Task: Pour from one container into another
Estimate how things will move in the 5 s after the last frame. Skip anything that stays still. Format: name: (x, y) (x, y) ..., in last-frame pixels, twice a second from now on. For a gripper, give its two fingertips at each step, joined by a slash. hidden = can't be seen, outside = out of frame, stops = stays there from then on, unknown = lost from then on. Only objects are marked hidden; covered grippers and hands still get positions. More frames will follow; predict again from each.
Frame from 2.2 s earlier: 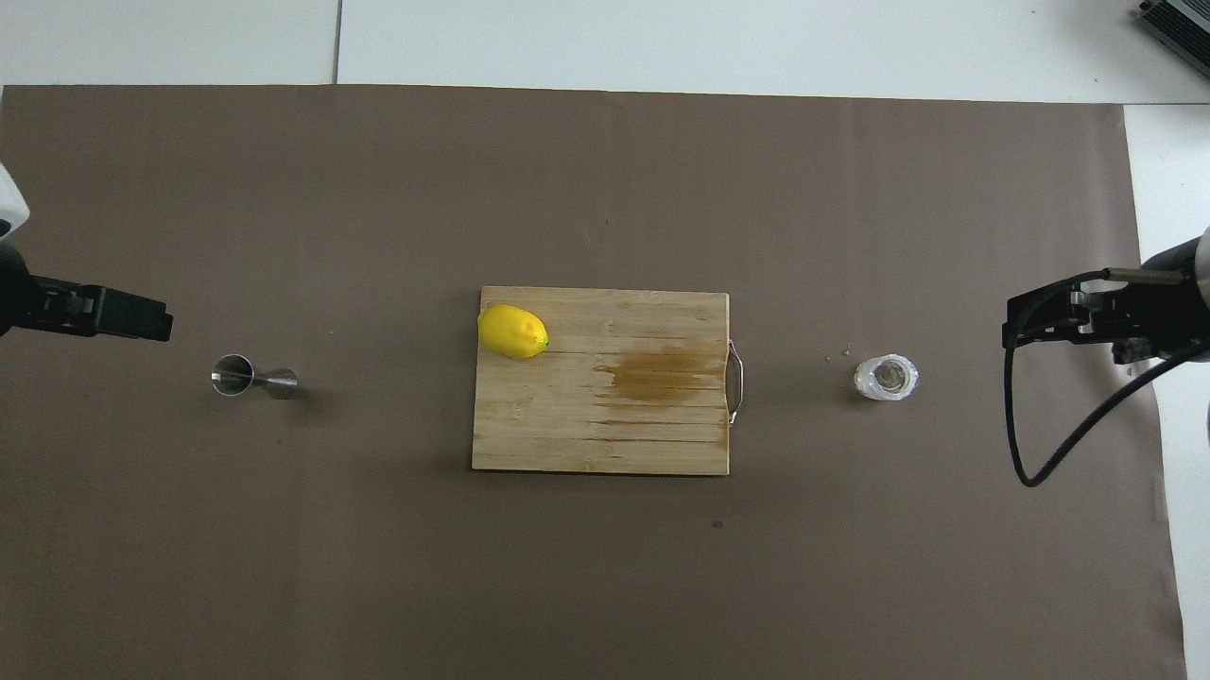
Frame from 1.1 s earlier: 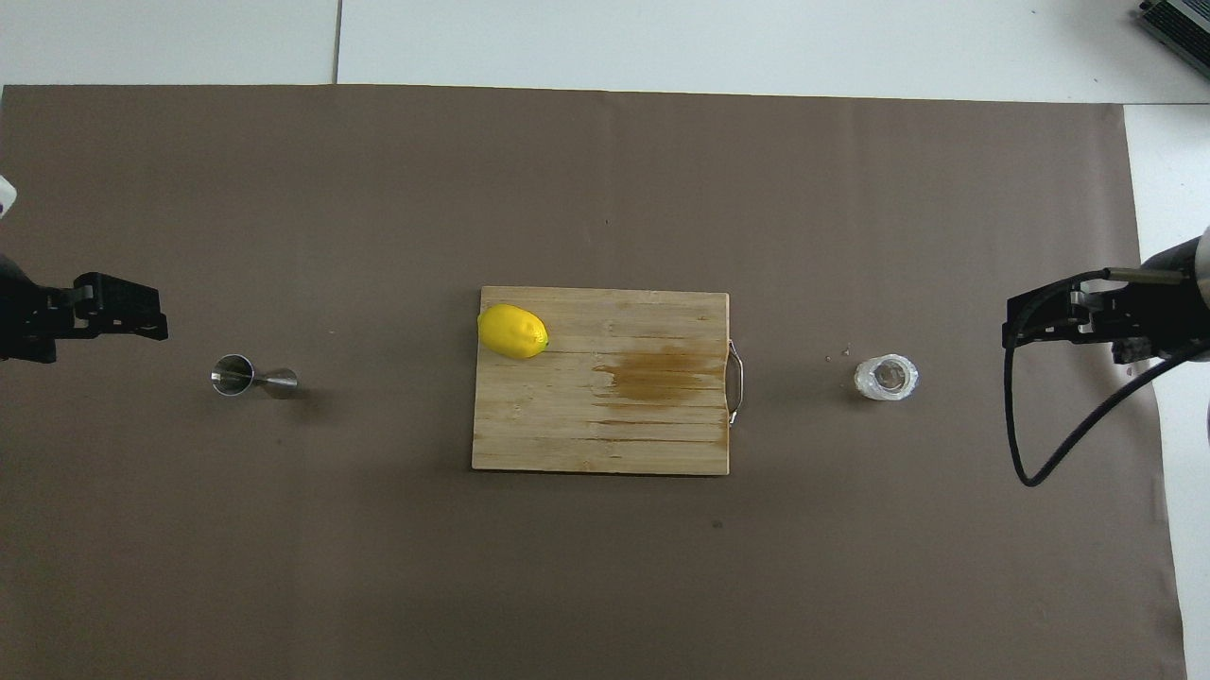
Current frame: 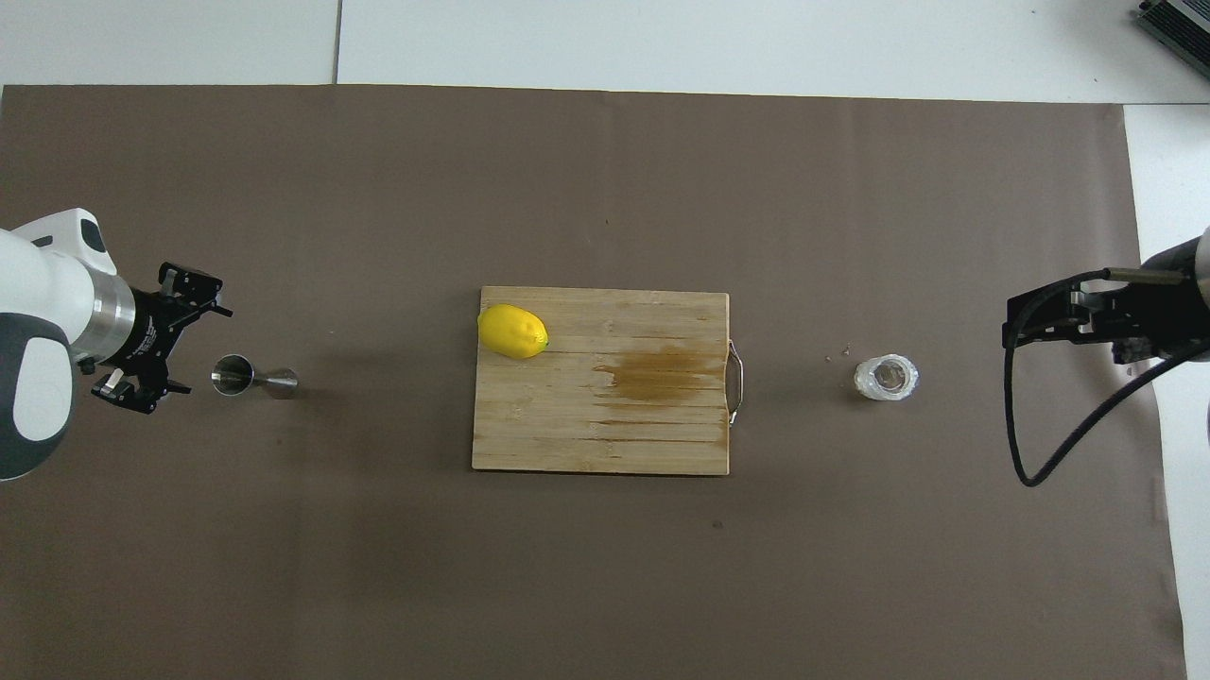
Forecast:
steel jigger: (253, 378) (253, 378) (253, 378) (253, 378) (253, 378) (251, 374) (250, 340) (261, 331) (306, 338) (357, 346) (405, 353)
robot's left gripper: (215, 310)/(176, 381) (241, 332)/(210, 403) (244, 337)/(217, 407) (247, 334)/(222, 404) (247, 344)/(229, 395) (246, 354)/(234, 386) (245, 319)/(232, 352) (256, 308)/(237, 341) (309, 318)/(286, 349) (361, 325)/(338, 357) (409, 332)/(389, 365)

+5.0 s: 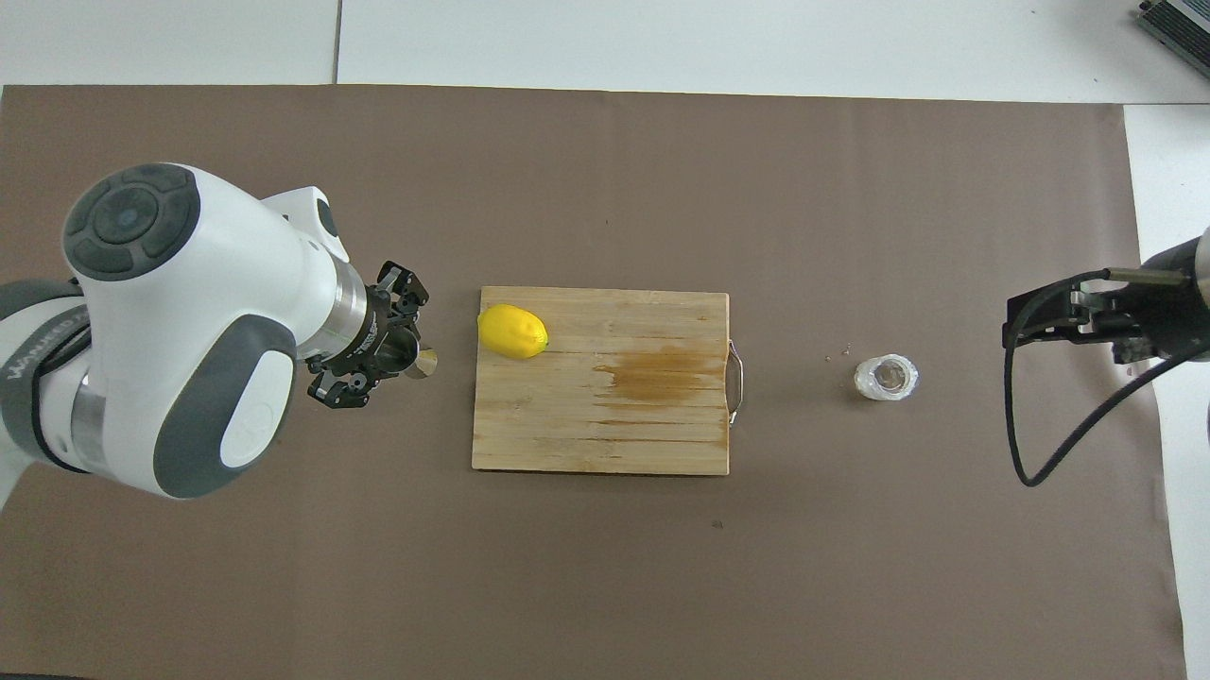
steel jigger: (405, 353) (492, 363) hidden hidden (673, 380) stops
robot's left gripper: (409, 332)/(389, 365) (507, 342)/(492, 378) (595, 325)/(584, 359) (645, 331)/(636, 364) (675, 352)/(666, 385) (672, 359)/(663, 391) (674, 351)/(661, 401) (662, 321)/(640, 393) (569, 266)/(528, 344) (412, 232)/(341, 296) (296, 235)/(207, 271)

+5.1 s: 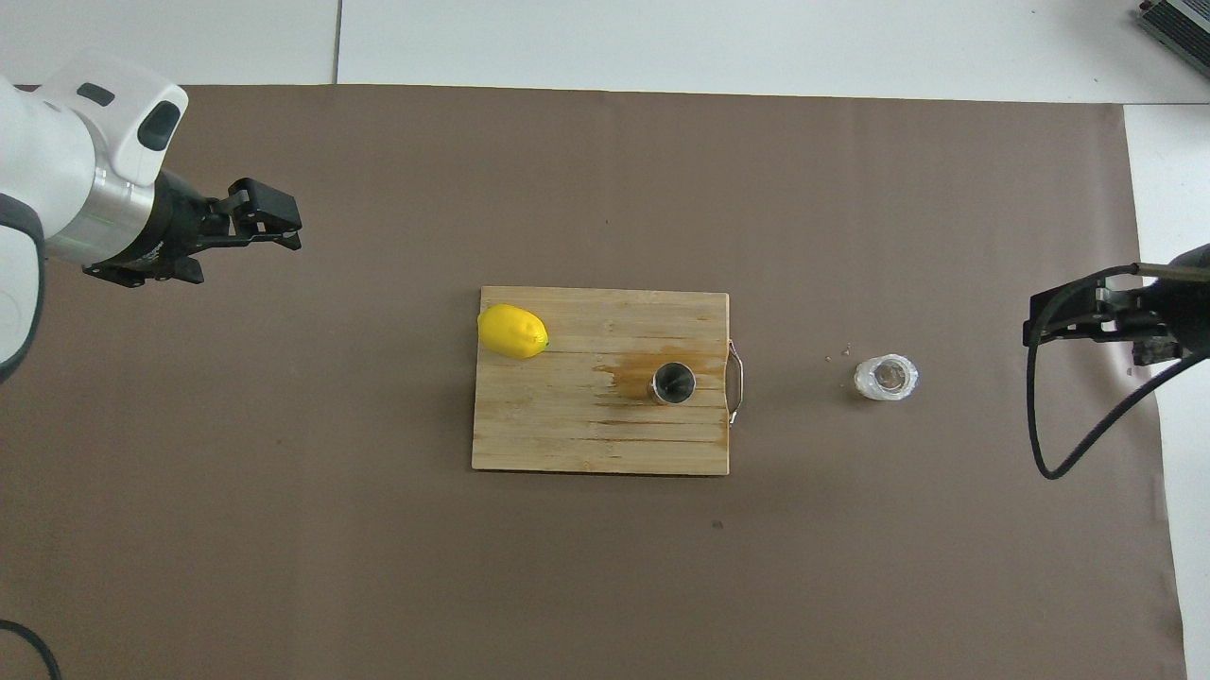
robot's left gripper: (285, 237)/(195, 268) (221, 253)/(126, 258) (183, 257)/(84, 253) (149, 286)/(42, 279) (134, 289)/(23, 283) stops
robot's right gripper: (1137, 351)/(1032, 334) (1137, 351)/(1032, 334) (1137, 351)/(1032, 334) (1137, 351)/(1032, 334) (1140, 358)/(1034, 341) (1150, 362)/(1043, 348) (1124, 352)/(1026, 364) (1100, 356)/(1012, 389) (1037, 331)/(973, 385) (994, 329)/(967, 400) (941, 322)/(930, 390)

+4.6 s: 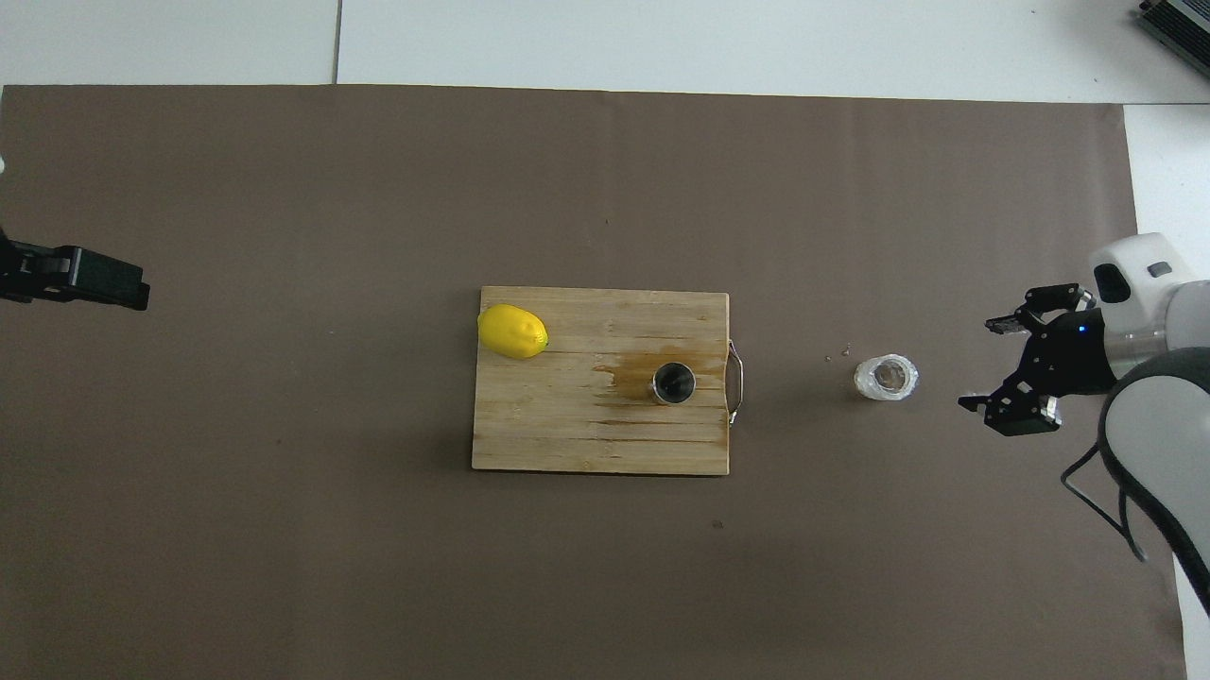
small clear glass: (885, 378) (885, 378) (885, 378) (885, 378) (885, 378) (885, 378) (885, 377) (886, 373) (888, 363) (879, 349) (863, 329)
robot's right gripper: (991, 329)/(967, 401) (937, 325)/(927, 393) (930, 353)/(926, 420) (915, 357)/(909, 421) (892, 354)/(885, 417) (875, 352)/(869, 415) (872, 353)/(867, 406) (868, 357)/(864, 396) (872, 348)/(868, 383) (862, 332)/(858, 369) (848, 311)/(843, 348)

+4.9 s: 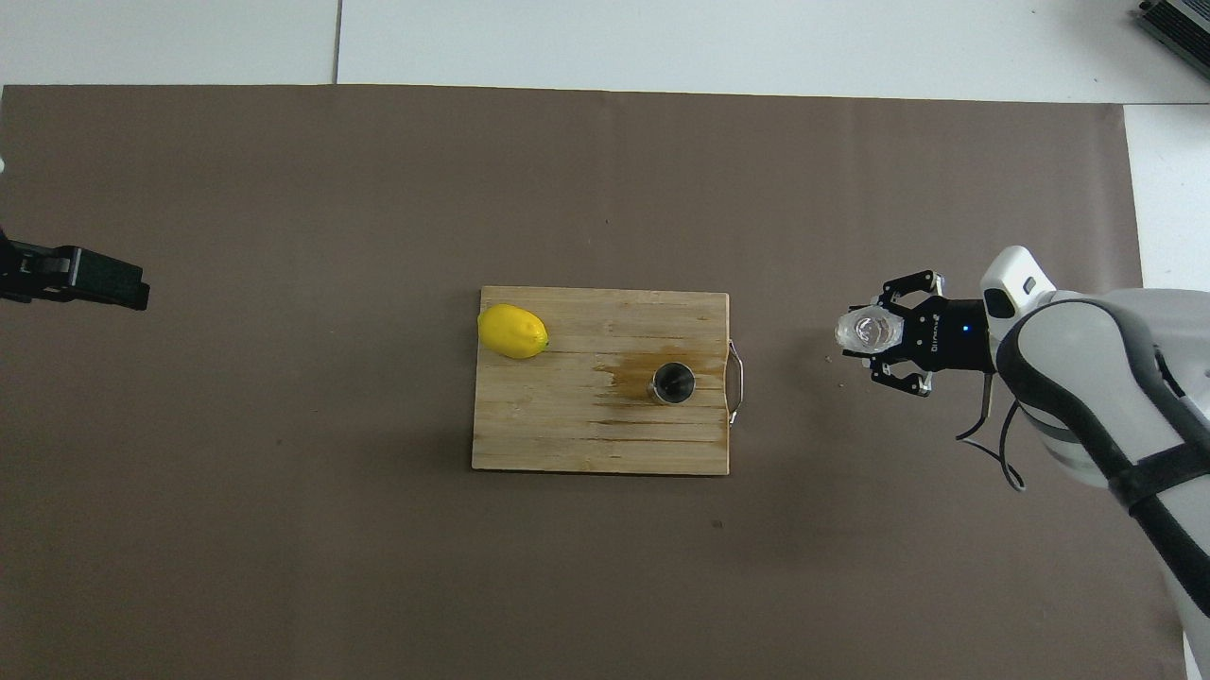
small clear glass: (868, 331) (835, 323) (802, 321) (773, 333) (738, 347) (720, 360) (717, 367) (715, 372) hidden hidden (733, 368)
robot's right gripper: (851, 314)/(847, 352) (825, 297)/(820, 336) (794, 304)/(794, 344) (767, 317)/(768, 358) (737, 331)/(737, 372) (723, 342)/(724, 383) (726, 341)/(728, 382) (724, 342)/(729, 383) stops

